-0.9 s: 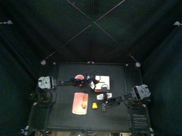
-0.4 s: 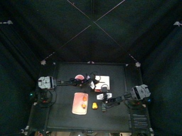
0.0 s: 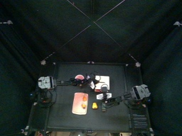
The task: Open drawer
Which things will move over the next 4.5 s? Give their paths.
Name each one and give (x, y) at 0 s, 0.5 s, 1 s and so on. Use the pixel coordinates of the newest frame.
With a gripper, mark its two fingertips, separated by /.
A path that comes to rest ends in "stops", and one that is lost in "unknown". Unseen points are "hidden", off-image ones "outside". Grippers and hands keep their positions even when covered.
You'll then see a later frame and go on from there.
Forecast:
wooden drawer with red front: (102, 87) (102, 88) (102, 90) stops
robot's right gripper: (99, 93)/(102, 93) (99, 95)/(103, 95) (100, 99)/(103, 98) (101, 101)/(103, 101) (101, 101)/(101, 101) (99, 101)/(103, 100) (99, 99)/(103, 98) (99, 99)/(104, 98) (98, 98)/(104, 97) (98, 97)/(104, 96)

